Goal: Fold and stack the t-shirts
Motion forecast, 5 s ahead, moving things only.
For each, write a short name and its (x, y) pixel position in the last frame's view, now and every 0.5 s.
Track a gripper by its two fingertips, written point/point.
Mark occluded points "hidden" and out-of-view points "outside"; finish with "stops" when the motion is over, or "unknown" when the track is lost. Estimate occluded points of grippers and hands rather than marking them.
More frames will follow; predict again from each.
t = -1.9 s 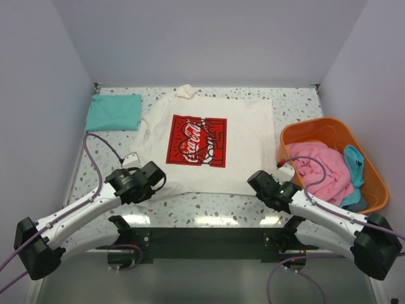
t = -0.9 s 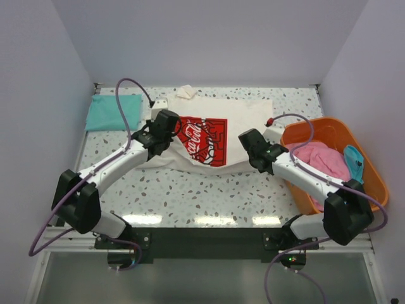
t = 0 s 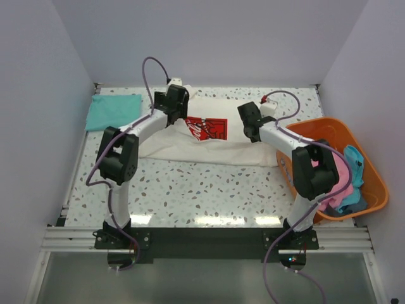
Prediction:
white t-shirt with red Coca-Cola print: (208, 130) (208, 130) (206, 135) (203, 143) (202, 156) (200, 161) stops
robot's left gripper: (160, 110)/(178, 111) (149, 117)/(170, 115) (139, 152)/(158, 146) (132, 172)/(151, 162) (126, 194)/(143, 181) (129, 175)/(147, 161) (155, 161)/(174, 152) (160, 156)/(179, 149) (167, 142)/(185, 134) (167, 131)/(186, 124) (153, 157)/(172, 151)
robot's right gripper: (258, 133)/(265, 135) (239, 135)/(259, 139) (229, 157)/(248, 159) (228, 163)/(247, 165) (227, 180)/(247, 182) (232, 186)/(253, 189) stops

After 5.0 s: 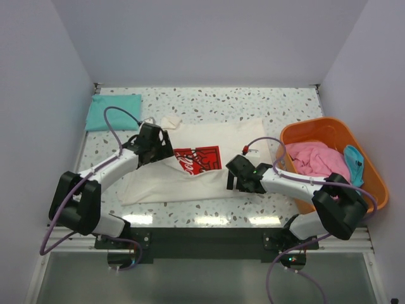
robot's left gripper: (154, 158)/(172, 152) (163, 160)/(170, 158) (172, 154)/(172, 154) (181, 145)/(181, 145) (171, 137)/(190, 131) (156, 110)/(174, 107) (167, 114)/(170, 114) (165, 112)/(165, 112) (163, 111)/(163, 111) (164, 99)/(164, 99) (167, 97)/(167, 97)
robot's right gripper: (232, 186)/(253, 188) (232, 186)/(254, 188) (233, 186)/(254, 189) (232, 186)/(254, 189) (233, 184)/(254, 187) (235, 136)/(257, 142) (241, 118)/(262, 123) (242, 114)/(261, 118) (247, 115)/(265, 119) (249, 115)/(264, 119) (258, 118)/(258, 118)

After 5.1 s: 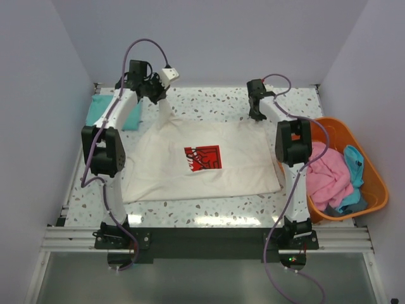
white t-shirt with red Coca-Cola print: (200, 160) (200, 162) (200, 164) (200, 167) (200, 168) stops
robot's left gripper: (166, 96)/(166, 96) (165, 120)/(165, 120) (156, 138)/(156, 138) (149, 144)/(149, 144) (146, 160)/(146, 160) (142, 175)/(142, 175) (137, 185)/(137, 185) (130, 203)/(144, 187) (130, 177)/(146, 161) (135, 164)/(146, 156) (139, 159)/(141, 157)
robot's right gripper: (259, 119)/(259, 119) (260, 122)/(260, 122) (265, 134)/(265, 134) (266, 134)/(266, 134) (266, 135)/(266, 135) (270, 133)/(270, 133) (274, 140)/(274, 140) (273, 142)/(277, 143) (253, 139)/(274, 141) (239, 148)/(259, 149) (241, 150)/(260, 151)

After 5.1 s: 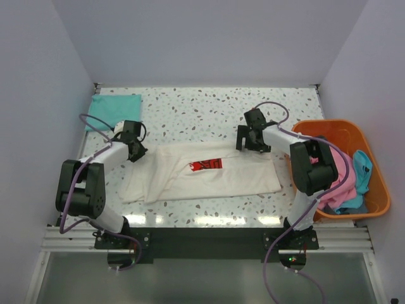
white t-shirt with red Coca-Cola print: (202, 170) (202, 170) (202, 170) (202, 168) (201, 165) (201, 165) (202, 165) (208, 162) (202, 155) stops
robot's left gripper: (140, 155)/(140, 155) (132, 150)/(136, 147) (140, 151)/(144, 148) (140, 145)/(140, 145) (133, 140)/(133, 140) (132, 130)/(151, 121) (158, 160)/(176, 154) (189, 116)/(205, 113) (212, 106)/(226, 102) (209, 96)/(224, 90) (170, 132)/(188, 129)
robot's right gripper: (241, 149)/(261, 151) (242, 149)/(262, 151) (242, 149)/(262, 151) (242, 149)/(262, 151) (244, 148)/(263, 151) (246, 150)/(265, 152) (240, 149)/(259, 152) (220, 188)/(241, 187) (187, 219)/(207, 211) (185, 204)/(205, 195) (218, 198)/(240, 197)

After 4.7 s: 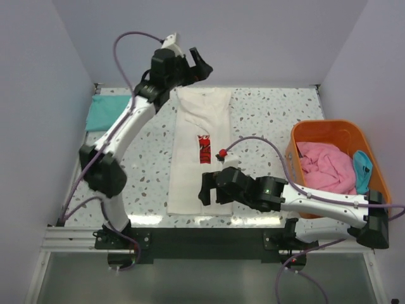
white t-shirt with red Coca-Cola print: (201, 153) (201, 153) (201, 153) (201, 152) (201, 147) (203, 132) (203, 126) stops
robot's left gripper: (193, 75)/(212, 70) (159, 189)/(178, 185) (165, 211)/(174, 208) (170, 211)/(170, 211) (177, 194)/(177, 194) (184, 145)/(184, 145) (185, 123)/(185, 123) (182, 122)/(182, 122) (172, 126)/(188, 120) (163, 158)/(179, 152) (172, 158)/(178, 156)
robot's right gripper: (199, 195)/(220, 191) (221, 204)/(243, 204) (219, 213)/(238, 214) (227, 215)/(229, 215) (226, 197)/(226, 197) (225, 147)/(225, 147) (225, 124)/(225, 124) (223, 123)/(223, 123) (214, 122)/(232, 125) (224, 155)/(242, 160) (224, 156)/(235, 160)

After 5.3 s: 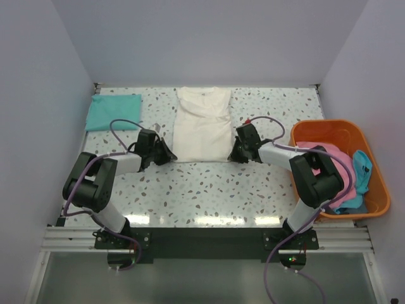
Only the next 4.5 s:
white t-shirt with red Coca-Cola print: (203, 125) (206, 144) (205, 155) (205, 148) (204, 143) (202, 139) (203, 138) (206, 137) stops
robot's left gripper: (176, 158)/(176, 158) (178, 175)/(178, 175) (171, 174)/(171, 174) (170, 143)/(170, 143) (172, 125)/(172, 125) (175, 118)/(175, 118) (178, 118)/(178, 118) (181, 117)/(182, 116) (172, 114)/(188, 109) (180, 128)/(195, 124)
robot's right gripper: (229, 159)/(230, 159) (235, 180)/(235, 180) (239, 179)/(240, 179) (241, 145)/(241, 145) (238, 129)/(238, 129) (234, 121)/(234, 121) (234, 122)/(234, 122) (239, 121)/(239, 121) (230, 119)/(248, 126) (205, 136)/(220, 143)

